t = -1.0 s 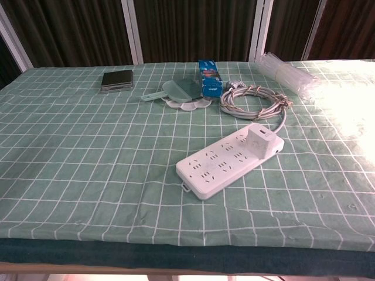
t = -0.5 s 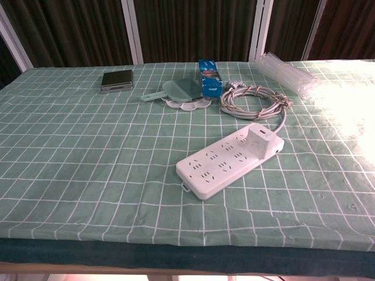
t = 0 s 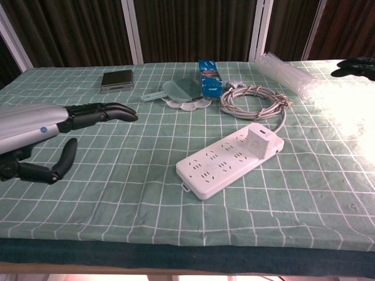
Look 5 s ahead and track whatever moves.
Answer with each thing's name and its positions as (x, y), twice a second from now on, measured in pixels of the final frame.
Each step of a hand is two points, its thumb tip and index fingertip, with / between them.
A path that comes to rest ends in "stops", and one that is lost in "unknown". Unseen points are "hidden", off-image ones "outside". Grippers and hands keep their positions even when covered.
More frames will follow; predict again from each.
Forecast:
white power strip: (230, 160) (230, 160) (230, 160) (230, 160) (230, 160) (227, 160) (225, 160) (224, 160) (224, 158) (226, 156) (231, 152)
white USB charger: (261, 141) (261, 141) (261, 141) (261, 141) (261, 141) (258, 141) (256, 141) (255, 141) (255, 138) (256, 136) (259, 131)
left robot hand: (74, 139)/(137, 119) (155, 150)/(203, 138) (184, 162)/(220, 150) (191, 178)/(227, 167) (194, 184)/(230, 173) (192, 184)/(227, 174) (188, 186)/(224, 175) (186, 187)/(223, 175) (186, 185)/(223, 172) (187, 184)/(224, 170) (190, 184)/(227, 168)
right robot hand: (374, 135)/(332, 74) (318, 153)/(272, 90) (297, 161)/(250, 107) (284, 170)/(237, 118) (271, 173)/(226, 122) (263, 169)/(229, 134) (261, 163)/(233, 137) (258, 160)/(238, 142) (258, 157)/(239, 141) (258, 155)/(240, 138) (261, 149)/(242, 132)

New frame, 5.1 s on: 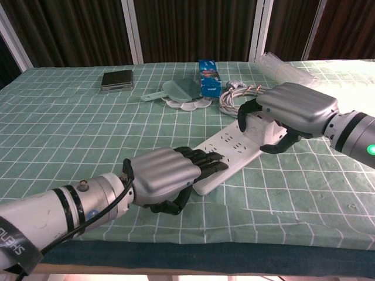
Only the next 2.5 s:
white power strip: (232, 151) (234, 155) (234, 163) stops
white USB charger: (260, 129) (264, 131) (265, 117) (300, 117) (345, 152) (336, 170)
left robot hand: (190, 184)/(227, 167) (194, 191)/(232, 175) (193, 198)/(232, 183) (188, 177)/(228, 164) (166, 148)/(208, 130) (148, 143)/(183, 110)
right robot hand: (261, 148)/(243, 131) (264, 151)/(246, 133) (262, 138)/(249, 117) (297, 138)/(281, 117) (355, 166)/(326, 145) (374, 176)/(321, 139)

